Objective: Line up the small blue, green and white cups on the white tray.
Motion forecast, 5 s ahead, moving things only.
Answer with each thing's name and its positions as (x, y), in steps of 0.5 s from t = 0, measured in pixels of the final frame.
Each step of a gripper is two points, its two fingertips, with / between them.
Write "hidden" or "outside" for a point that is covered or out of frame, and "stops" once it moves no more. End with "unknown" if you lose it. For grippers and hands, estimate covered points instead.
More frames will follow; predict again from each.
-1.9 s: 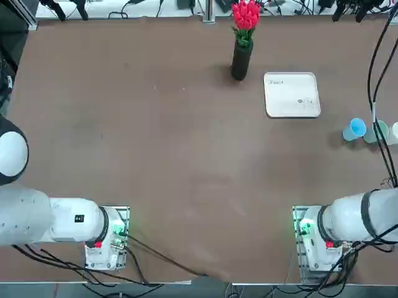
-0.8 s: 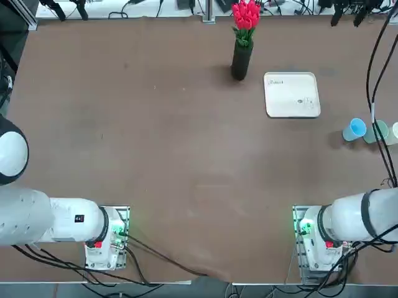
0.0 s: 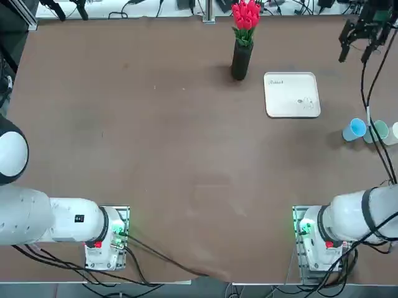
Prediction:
small blue cup: (354, 130) (354, 130) (354, 130) (354, 130) (354, 130) (354, 130) (354, 130) (356, 130) (354, 128) (337, 108) (321, 88)
right gripper: (341, 61)/(363, 62) (348, 83)/(368, 85) (346, 96)/(366, 98) (345, 109)/(363, 110) (343, 122)/(361, 123) (342, 126)/(358, 128) (343, 130)/(357, 132) (347, 130)/(355, 132) (345, 127)/(353, 129) (329, 106)/(336, 106) (312, 85)/(319, 83)

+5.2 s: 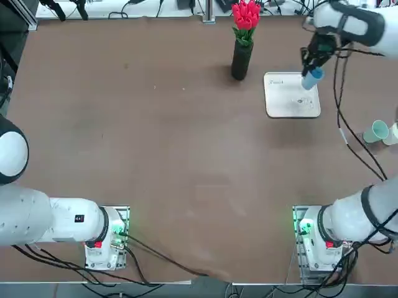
small blue cup: (313, 78) (299, 83) (286, 88) (279, 90) (278, 89) stops
right gripper: (304, 74)/(311, 71) (291, 79)/(298, 76) (278, 83)/(286, 81) (271, 84)/(280, 83) (271, 79)/(282, 80) (270, 75)/(284, 78) (285, 67)/(302, 71) (324, 61)/(342, 71) (364, 74)/(381, 89) (374, 90)/(389, 106) (376, 105)/(387, 122)

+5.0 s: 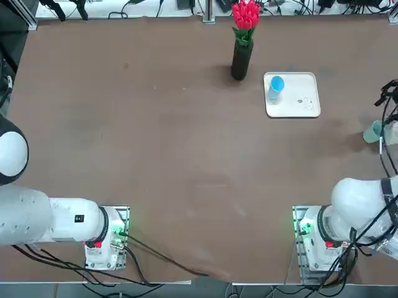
small green cup: (376, 132) (376, 132) (376, 132) (376, 131) (376, 129) (366, 100) (335, 77) (302, 76) (294, 81) (293, 88) (294, 90)
right gripper: (376, 105)/(387, 122) (374, 112)/(384, 130) (371, 119)/(380, 133) (369, 122)/(377, 131) (368, 121)/(376, 126) (359, 91)/(369, 94) (329, 68)/(337, 71) (300, 67)/(304, 73) (292, 72)/(296, 80) (291, 80)/(296, 87) (292, 81)/(296, 89)

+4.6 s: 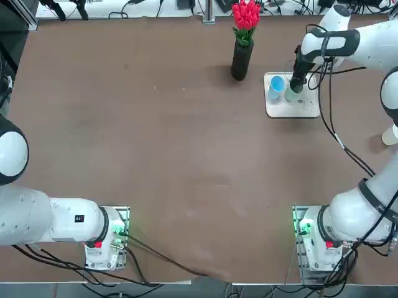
right gripper: (292, 81)/(296, 89) (292, 81)/(296, 89) (292, 75)/(296, 87) (298, 69)/(303, 86) (319, 67)/(326, 84) (358, 80)/(367, 97) (383, 91)/(393, 109) (394, 101)/(397, 119) (396, 109)/(397, 126) (396, 115)/(397, 131) (391, 120)/(396, 131)

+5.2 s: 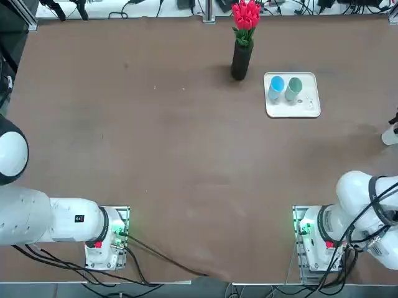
small white cup: (394, 133) (394, 133) (389, 122) (374, 99) (352, 85) (332, 85) (316, 85) (312, 89) stops
right gripper: (389, 122)/(395, 132) (390, 124)/(397, 128) (384, 112)/(392, 115) (369, 88)/(376, 92) (347, 74)/(353, 79) (328, 74)/(333, 79) (313, 75)/(316, 80) (310, 78)/(312, 84) (308, 79)/(310, 87) (311, 72)/(314, 82) (316, 59)/(323, 72)

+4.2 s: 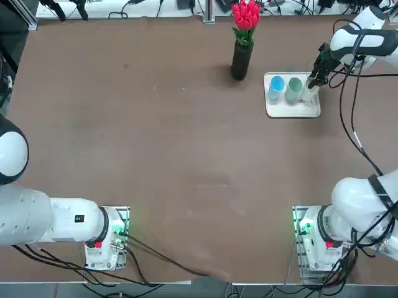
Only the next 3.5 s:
right gripper: (308, 78)/(310, 88) (313, 65)/(319, 77) (318, 53)/(327, 67) (323, 40)/(335, 57) (337, 26)/(356, 38) (341, 22)/(363, 24) (341, 23)/(362, 21) (339, 24)/(361, 19)

